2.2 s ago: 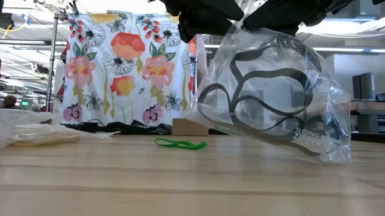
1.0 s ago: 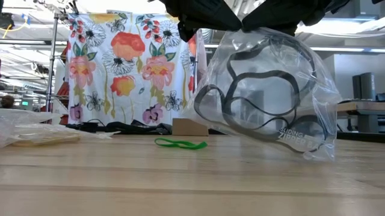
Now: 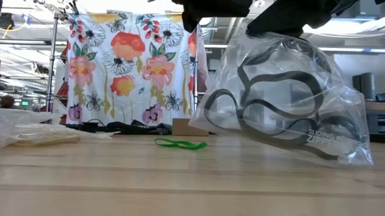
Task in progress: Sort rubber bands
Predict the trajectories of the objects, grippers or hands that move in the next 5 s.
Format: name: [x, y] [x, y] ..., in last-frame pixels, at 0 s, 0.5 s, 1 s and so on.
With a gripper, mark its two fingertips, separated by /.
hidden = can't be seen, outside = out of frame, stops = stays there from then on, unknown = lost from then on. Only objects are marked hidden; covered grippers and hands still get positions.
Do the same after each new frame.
clear zipper bag with black rubber bands: [282, 95] [282, 95] [285, 97] [288, 98] [269, 93] [289, 100] [283, 85] [245, 47] [240, 79] [238, 98] [244, 101]
robot's left gripper: [247, 14]/[249, 6] [253, 27]/[261, 8] [250, 31]/[252, 27] [248, 29]/[248, 29] [244, 18]/[244, 18] [238, 15]/[238, 15] [184, 31]/[184, 31] outside [175, 57]/[175, 57] [188, 57]/[188, 57] [190, 58]/[190, 58]
robot's right gripper: [247, 33]/[246, 34] [247, 33]/[246, 34] [248, 34]/[247, 35] [248, 36]/[247, 38] [247, 31]/[246, 33] [250, 37]/[249, 39] [252, 17]/[251, 19] outside [216, 45]/[216, 45] [221, 52]/[222, 53] [228, 63]/[229, 63]

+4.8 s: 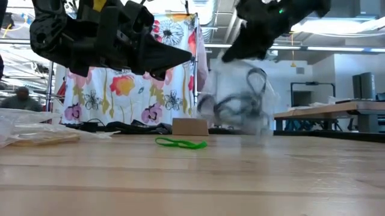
clear zipper bag with black rubber bands: [239, 98] [250, 106] [245, 93] [220, 57] [240, 57] [251, 54] [262, 52] [256, 61] [247, 69] [242, 65] [232, 69]
robot's left gripper: [190, 58]/[190, 58] [190, 58]/[190, 58] [190, 55]/[190, 55] [191, 54]/[191, 54] [190, 53]/[190, 53] [190, 52]/[190, 52] [195, 40]/[195, 40] [205, 34]/[202, 25] [225, 38]/[223, 21] [228, 28]/[228, 27] [227, 38]/[227, 38]
robot's right gripper: [223, 55]/[223, 56] [234, 67]/[234, 68] [229, 49]/[229, 50] [227, 50]/[227, 51] [235, 12]/[235, 12] [238, 10]/[238, 12] [242, 5]/[242, 7] [227, 23]/[227, 25] [223, 10]/[223, 13] [220, 5]/[220, 8] [238, 8]/[236, 28]

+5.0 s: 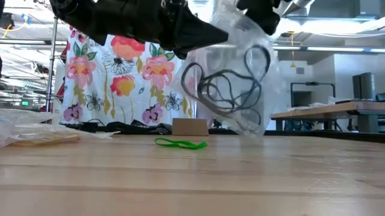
clear zipper bag with black rubber bands: [232, 69] [205, 35] [203, 34] [203, 40] [211, 35] [212, 34] [201, 45] [205, 38] [208, 41] [211, 46] [220, 43]
robot's left gripper: [227, 38]/[227, 38] outside outside outside [198, 5]/[198, 5] [198, 5]/[198, 5] [198, 5]/[198, 5] [198, 2]/[198, 2] [199, 2]/[199, 2] [197, 5]/[197, 5] [207, 8]/[207, 8]
robot's right gripper: [238, 8]/[236, 28] [282, 54]/[274, 66] [263, 37]/[256, 51] [244, 41]/[242, 47] [248, 21]/[248, 21] [267, 32]/[267, 32] [263, 38]/[263, 38] [257, 16]/[257, 16] [283, 15]/[276, 22] outside outside/[259, 2]

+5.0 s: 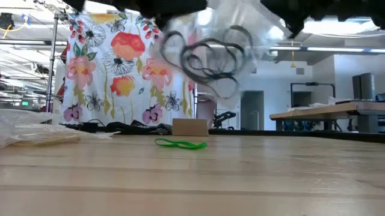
clear zipper bag with black rubber bands: [220, 43] [238, 67] [239, 68] [239, 72] [236, 80] [240, 82] [245, 82] [244, 84] [241, 85] [239, 86] [238, 88]
robot's left gripper: [207, 8]/[207, 8] [229, 35]/[229, 35] [229, 34]/[229, 34] [229, 35]/[229, 35] [225, 47]/[225, 46] [219, 40]/[222, 34] [221, 34]/[224, 26] [222, 34]/[223, 29] [221, 37]/[222, 35] [222, 36]/[222, 36] [220, 40]/[220, 40]
robot's right gripper: outside/[259, 2] [236, 7]/[230, 26] [216, 17]/[213, 35] [222, 31]/[220, 36] [223, 38]/[223, 38] [228, 42]/[228, 42] [229, 40]/[229, 40] [227, 41]/[227, 41] [223, 43]/[223, 43] [224, 41]/[223, 45] [221, 30]/[219, 40]

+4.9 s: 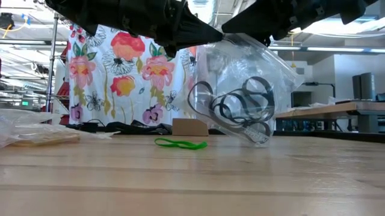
clear zipper bag with black rubber bands: [239, 88] [236, 90] [237, 92] [241, 91] [245, 93] [245, 93] [243, 94] [244, 96] [245, 94] [242, 90] [246, 91]
robot's left gripper: [221, 38]/[221, 38] [220, 42]/[220, 42] [219, 45]/[219, 45] [218, 46]/[218, 46] [220, 41]/[222, 35] [219, 43]/[221, 39] [218, 45]/[218, 45] [219, 42]/[219, 42] [216, 47]/[218, 44] [219, 42]/[223, 32] [235, 55]/[241, 48]
robot's right gripper: [221, 30]/[219, 40] [220, 33]/[219, 39] [220, 35]/[219, 38] [220, 36]/[220, 36] [221, 39]/[221, 39] [221, 37]/[221, 38] [223, 42]/[222, 43] [224, 44]/[224, 44] [223, 40]/[222, 40] [221, 34]/[221, 35] [223, 34]/[223, 35]

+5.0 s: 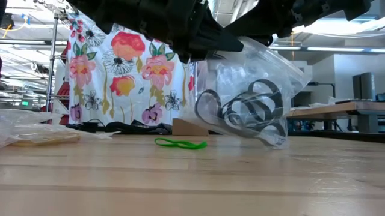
clear zipper bag with black rubber bands: [246, 91] [246, 92] [251, 95] [244, 94] [233, 88] [222, 85] [222, 99] [223, 100] [233, 107] [229, 104] [229, 104]
robot's left gripper: [235, 56]/[241, 49] [235, 55]/[239, 51] [235, 55]/[235, 55] [235, 44]/[235, 44] [237, 38]/[237, 38] [238, 30]/[238, 30] [237, 29]/[237, 29] [236, 37]/[240, 32] [243, 37]/[246, 29] [241, 47]/[244, 40] [239, 51]/[242, 46]
robot's right gripper: [223, 34]/[223, 35] [223, 35]/[223, 36] [226, 43]/[226, 44] [234, 40]/[234, 40] [236, 43]/[236, 44] [241, 53]/[240, 54] [241, 55]/[240, 55] [242, 57]/[242, 58] stops

